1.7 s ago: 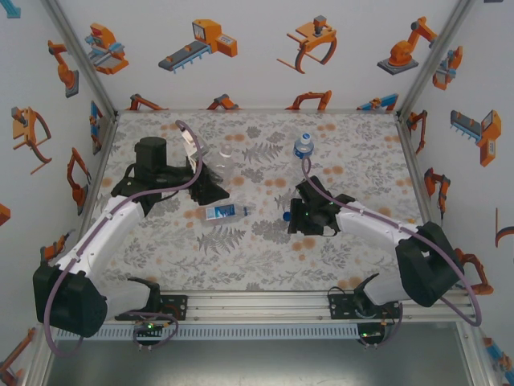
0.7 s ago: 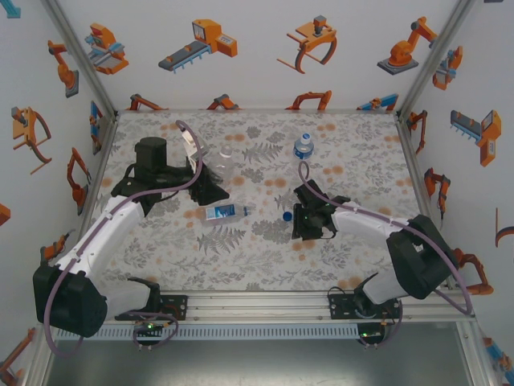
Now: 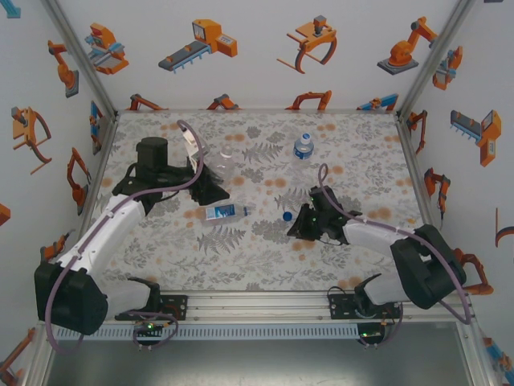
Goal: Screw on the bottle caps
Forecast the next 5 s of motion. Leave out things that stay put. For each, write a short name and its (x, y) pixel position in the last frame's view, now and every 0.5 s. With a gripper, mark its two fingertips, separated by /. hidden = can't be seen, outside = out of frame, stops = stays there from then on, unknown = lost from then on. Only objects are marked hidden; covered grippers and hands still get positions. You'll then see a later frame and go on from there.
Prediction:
clear unlabeled plastic bottle: (218, 170) (218, 171) (219, 172) (219, 172) (219, 172) (219, 172) (219, 173) (226, 178) (234, 187) (239, 202) (237, 207)
white and blue bottle cap: hidden hidden (298, 233) (299, 233) (300, 233) (298, 233) (299, 233) hidden hidden (272, 196) (265, 203)
robot's left gripper: (224, 172)/(230, 182) (226, 174)/(231, 183) (226, 174)/(231, 184) (225, 175)/(231, 184) (225, 175)/(231, 185) (225, 175)/(231, 185) (226, 176)/(231, 186) (227, 177)/(233, 187) (238, 184)/(243, 198) (242, 200)/(243, 218) (241, 204)/(242, 224)
robot's right gripper: (293, 222)/(297, 224) (301, 224)/(308, 228) (301, 218)/(313, 223) (294, 220)/(307, 220) (294, 220)/(304, 219) (291, 220)/(302, 219) (291, 221)/(302, 221) (292, 215)/(301, 215) (282, 193)/(289, 189) (268, 192)/(271, 181) (262, 209)/(261, 195)

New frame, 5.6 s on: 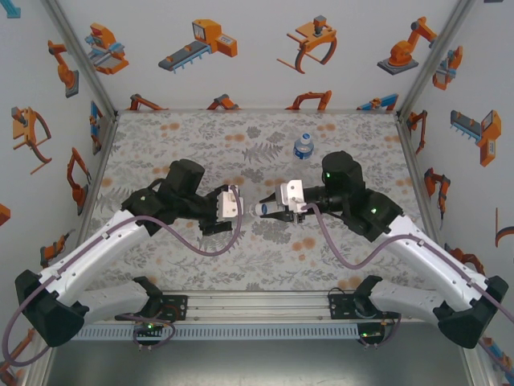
robot's left gripper: (241, 206)/(241, 225) (240, 208)/(240, 227) (240, 212)/(239, 231) (237, 212)/(237, 231) (238, 206)/(239, 224) (240, 203)/(241, 222) (242, 200)/(244, 218) (249, 200)/(250, 219) (249, 202)/(249, 222) stops
robot's right gripper: (258, 215)/(256, 202) (255, 217)/(253, 204) (255, 225)/(252, 212) (251, 216)/(252, 204) (257, 192)/(264, 192) (267, 189)/(273, 195) (269, 185)/(275, 191) (269, 170)/(280, 175) (262, 189)/(268, 174) (264, 219)/(263, 199) (263, 213)/(263, 201)

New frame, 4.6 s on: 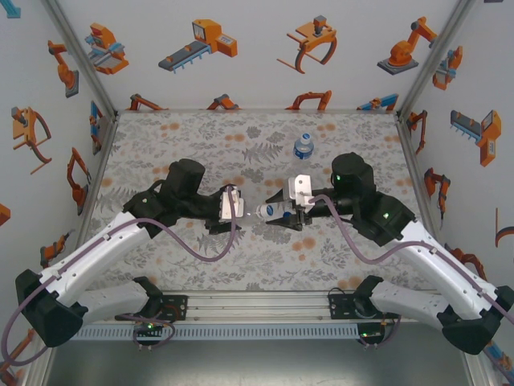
clear unlabeled plastic bottle: (243, 210) (243, 208) (245, 206) (247, 204) (248, 203) (248, 206) (247, 209) (247, 208) (246, 207) (248, 204) (251, 201)
white and blue bottle cap: (267, 211) (267, 207) (269, 204) (272, 200) (273, 199) (273, 204) (271, 208) (271, 207) (270, 205) (272, 202) (275, 198)
robot's left gripper: (249, 205)/(248, 225) (249, 203)/(248, 223) (248, 199)/(250, 217) (248, 196)/(251, 214) (255, 197)/(256, 215) (256, 203)/(255, 222) (254, 207)/(253, 226) (254, 207)/(253, 226) (252, 206)/(252, 224) (253, 200)/(254, 218) (259, 196)/(260, 214)
robot's right gripper: (264, 219)/(263, 200) (263, 209)/(263, 197) (271, 183)/(277, 183) (277, 180)/(281, 185) (279, 170)/(291, 173) (270, 197)/(276, 177) (270, 220)/(269, 200) (266, 214)/(266, 199) (265, 198)/(270, 191) (277, 183)/(282, 188) (277, 178)/(283, 185)

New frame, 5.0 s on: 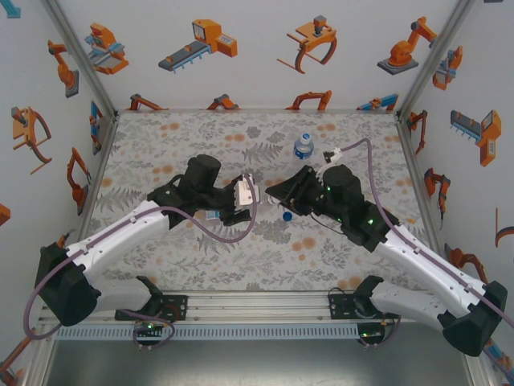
white and blue bottle cap: (275, 198) (277, 196) (278, 200) (276, 207) (275, 211) (275, 211) (276, 209) stops
robot's left gripper: (259, 196)/(260, 214) (260, 196)/(262, 214) (262, 197)/(262, 216) (260, 207)/(258, 226) (259, 209)/(257, 228) (259, 208)/(257, 227) (259, 207)/(257, 226) (260, 207)/(259, 225) (261, 207)/(261, 225) (260, 206)/(259, 224) (257, 207)/(258, 225)
robot's right gripper: (277, 178)/(283, 185) (275, 173)/(284, 182) (281, 172)/(295, 167) (275, 205)/(277, 182) (271, 210)/(271, 193) (269, 208)/(269, 196) (270, 205)/(271, 194) (271, 205)/(273, 193) (272, 205)/(274, 193) (271, 195)/(276, 188) (279, 190)/(284, 194)

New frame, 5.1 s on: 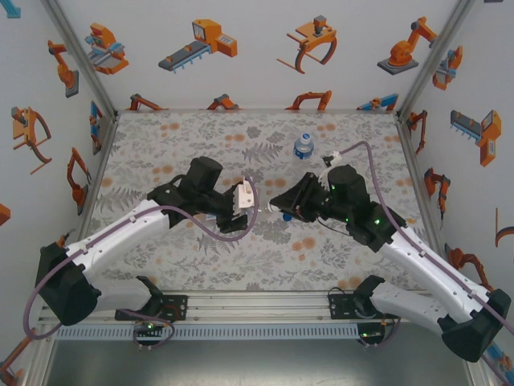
robot's right gripper: (280, 189)/(285, 194) (280, 177)/(291, 185) (276, 193)/(284, 176) (275, 218)/(276, 199) (272, 213)/(273, 199) (273, 191)/(278, 186) (282, 184)/(286, 189) (281, 174)/(293, 169) (276, 212)/(279, 192) (274, 215)/(275, 203) (273, 198)/(278, 192)

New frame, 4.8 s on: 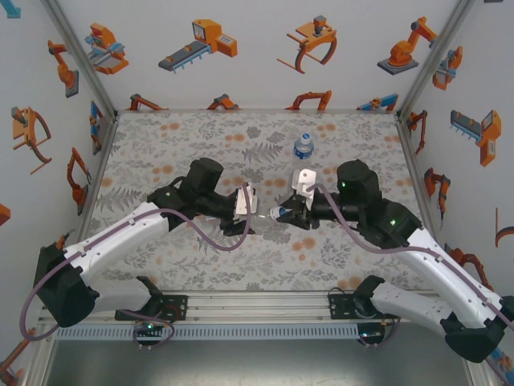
white and blue bottle cap: (279, 212) (276, 203) (282, 204) (282, 210) (282, 214) (280, 215) (279, 213) (279, 204) (283, 202) (281, 206) (275, 208)
robot's left gripper: (264, 210)/(262, 229) (262, 203)/(262, 221) (268, 203)/(267, 221) (269, 207)/(266, 226) (267, 212)/(263, 231) (266, 214)/(263, 232) (263, 211)/(261, 229) (263, 202)/(263, 220) (271, 199)/(270, 218) (276, 208)/(269, 227) (274, 212)/(264, 232)
robot's right gripper: (273, 211)/(275, 200) (280, 186)/(286, 189) (280, 181)/(290, 182) (278, 206)/(283, 186) (278, 221)/(278, 203) (276, 220)/(275, 207) (273, 207)/(277, 197) (285, 186)/(291, 191) (290, 171)/(298, 172) (277, 203)/(277, 181) (278, 215)/(275, 193)

